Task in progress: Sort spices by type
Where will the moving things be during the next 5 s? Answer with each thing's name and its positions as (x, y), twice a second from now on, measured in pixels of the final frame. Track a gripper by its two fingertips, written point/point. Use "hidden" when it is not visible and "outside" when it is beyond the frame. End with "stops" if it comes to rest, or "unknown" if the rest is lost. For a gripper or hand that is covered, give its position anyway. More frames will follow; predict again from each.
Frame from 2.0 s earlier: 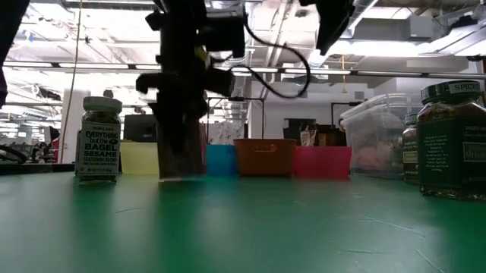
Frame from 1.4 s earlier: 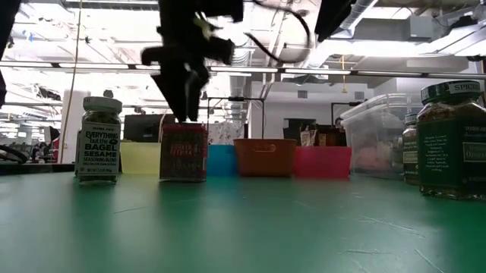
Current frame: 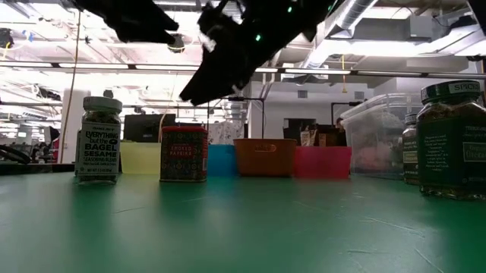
red smoked paprika tin: (183, 154) (183, 154) (183, 154) (184, 154) (191, 147) (228, 107) (257, 112) (264, 132) (263, 147) (263, 157) (264, 159)
robot's left gripper: (174, 40)/(178, 29) (167, 49)/(171, 37) (163, 27)/(166, 10) (159, 33)/(161, 17) (159, 36)/(160, 21) (158, 44)/(158, 34) (160, 38)/(160, 27) (160, 37)/(160, 26) (160, 36)/(161, 25) (160, 37)/(160, 26) (157, 46)/(153, 31)
robot's right gripper: (181, 97)/(192, 103) (172, 120)/(186, 123) (172, 123)/(186, 126) (163, 136)/(180, 138) (174, 135)/(184, 136) (215, 83)/(222, 86) (249, 109)/(255, 106) (251, 123)/(258, 122) (252, 126)/(260, 125) (250, 123)/(260, 123) (243, 112)/(248, 113)

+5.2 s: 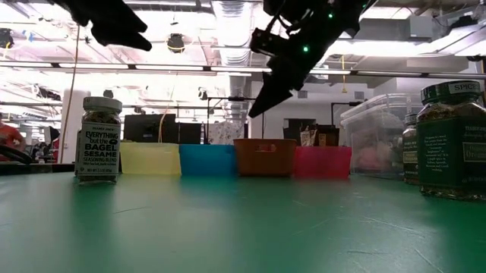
white-lidded bagel seasoning jar: (93, 143) (93, 143) (92, 143) (90, 143) (89, 143) (111, 133) (139, 121) (161, 125) (162, 139) (171, 149) (174, 151)
robot's left gripper: (151, 46)/(147, 31) (111, 75)/(103, 76) (104, 103)/(92, 104) (107, 116)/(97, 116) (101, 128)/(85, 130) (98, 127)/(86, 128) (136, 100)/(131, 99) (163, 111)/(162, 111) (158, 130)/(157, 130) (157, 126)/(157, 128) (160, 76)/(158, 70)
robot's right gripper: (249, 116)/(254, 114) (236, 110)/(242, 111) (221, 74)/(227, 83) (223, 76)/(228, 85) (223, 75)/(228, 83) (222, 75)/(228, 83) (221, 72)/(226, 81) (222, 74)/(227, 83) (227, 74)/(230, 84) (227, 76)/(231, 86) (236, 98)/(241, 101)

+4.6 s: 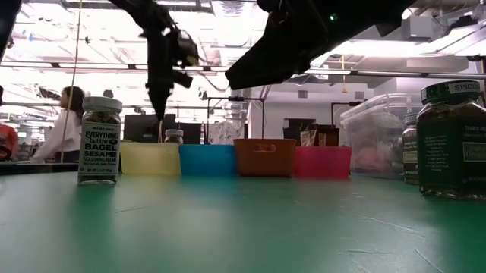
white-lidded bagel seasoning jar: (99, 141) (99, 141) (99, 141) (99, 141) (99, 141) (99, 141) (117, 131) (153, 99) (153, 111) (153, 138) (156, 149)
robot's left gripper: (159, 118)/(159, 119) (151, 71)/(150, 63) (131, 80)/(130, 65) (131, 93)/(133, 85) (114, 119)/(115, 113) (107, 136)/(105, 132) (125, 125)/(123, 122) (155, 96)/(159, 93) (153, 102)/(157, 103) (153, 132)/(156, 133) (156, 135)/(161, 137)
robot's right gripper: (227, 76)/(231, 86) (241, 106)/(245, 107) (244, 112)/(252, 110) (241, 104)/(248, 105) (241, 103)/(248, 103) (241, 102)/(248, 103) (239, 99)/(246, 101) (236, 95)/(244, 98) (234, 90)/(241, 95) (231, 104)/(238, 109) (232, 109)/(238, 111)

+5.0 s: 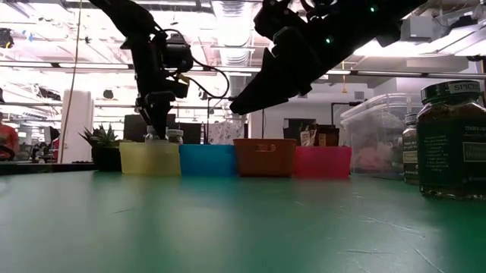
green-labelled oregano jar: (419, 149) (419, 149) (419, 149) (419, 149) (413, 145) (381, 124) (296, 108) (234, 118) (221, 135) (224, 141) (221, 140)
robot's left gripper: (156, 135)/(161, 137) (178, 94)/(180, 92) (197, 48)/(192, 34) (186, 50)/(179, 37) (180, 53)/(173, 42) (187, 49)/(179, 36) (180, 34)/(176, 22) (159, 36)/(163, 22) (157, 41)/(160, 29) (153, 54)/(156, 44) (152, 54)/(156, 44)
robot's right gripper: (232, 109)/(238, 111) (271, 103)/(273, 105) (390, 114)/(361, 108) (436, 121)/(396, 119) (444, 145)/(406, 141) (406, 126)/(385, 127) (296, 84)/(291, 86) (221, 105)/(221, 104) (222, 132)/(224, 131) (227, 133)/(227, 132) (219, 130)/(220, 128)

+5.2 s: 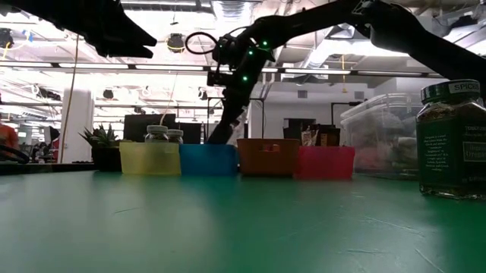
green-labelled oregano jar: (219, 138) (222, 140) (221, 148) (221, 149) (219, 147) (217, 145) (216, 142) (218, 139) (223, 142) (224, 151) (224, 151)
robot's left gripper: (152, 54)/(156, 44) (152, 54)/(156, 45) (152, 54)/(156, 45) (152, 54)/(156, 45) (152, 54)/(156, 45) (152, 54)/(156, 45) (152, 54)/(156, 45) (152, 54)/(156, 45) (152, 54)/(156, 45) (152, 55)/(156, 45) (150, 61)/(152, 54)
robot's right gripper: (219, 130)/(220, 129) (220, 130)/(221, 130) (215, 128)/(215, 126) (229, 122)/(230, 122) (229, 136)/(230, 135) (227, 140)/(227, 139) (223, 121)/(224, 120) (224, 126)/(225, 126) (229, 128)/(230, 128) (230, 112)/(232, 113) (249, 64)/(243, 76)

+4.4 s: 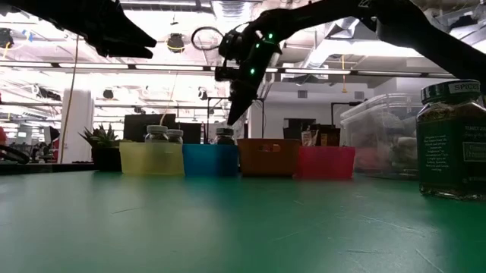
green-labelled oregano jar: (453, 141) (453, 141) (453, 141) (453, 141) (453, 141) (453, 141) (397, 134) (308, 107) (264, 83) (257, 76) (255, 77)
robot's left gripper: (152, 54)/(156, 45) (150, 60)/(153, 52) (150, 61)/(152, 52) (150, 62)/(152, 52) (151, 60)/(154, 49) (151, 60)/(153, 49) (151, 59)/(154, 48) (155, 60)/(159, 48) (196, 79)/(199, 67) (236, 99)/(243, 91) (247, 96)/(253, 91)
robot's right gripper: (227, 124)/(228, 124) (246, 72)/(242, 84) (282, 67)/(274, 81) (388, 89)/(368, 98) (435, 80)/(394, 90) (480, 136)/(430, 132) (439, 155)/(410, 154) (300, 111)/(296, 116) (267, 89)/(264, 93) (255, 81)/(254, 86) (254, 89)/(252, 93)

